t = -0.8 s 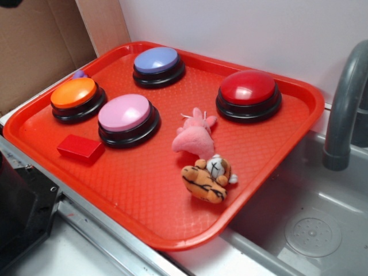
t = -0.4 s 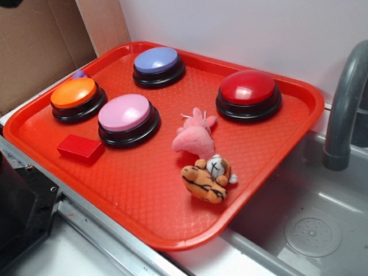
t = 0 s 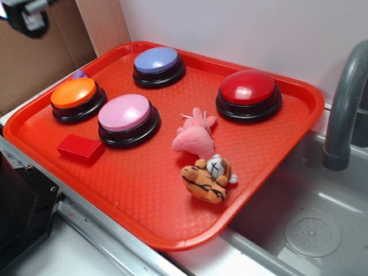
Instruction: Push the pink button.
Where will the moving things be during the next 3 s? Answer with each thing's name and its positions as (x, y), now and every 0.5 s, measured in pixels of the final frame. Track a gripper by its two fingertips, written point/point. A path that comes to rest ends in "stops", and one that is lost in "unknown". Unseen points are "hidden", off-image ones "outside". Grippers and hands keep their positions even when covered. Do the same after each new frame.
robot's right gripper: (16, 25)/(43, 38) (79, 69)/(97, 89) (103, 105)/(114, 127) (114, 112)/(125, 134) (86, 86)/(100, 107) (67, 73)/(82, 92) (55, 64)/(72, 83)

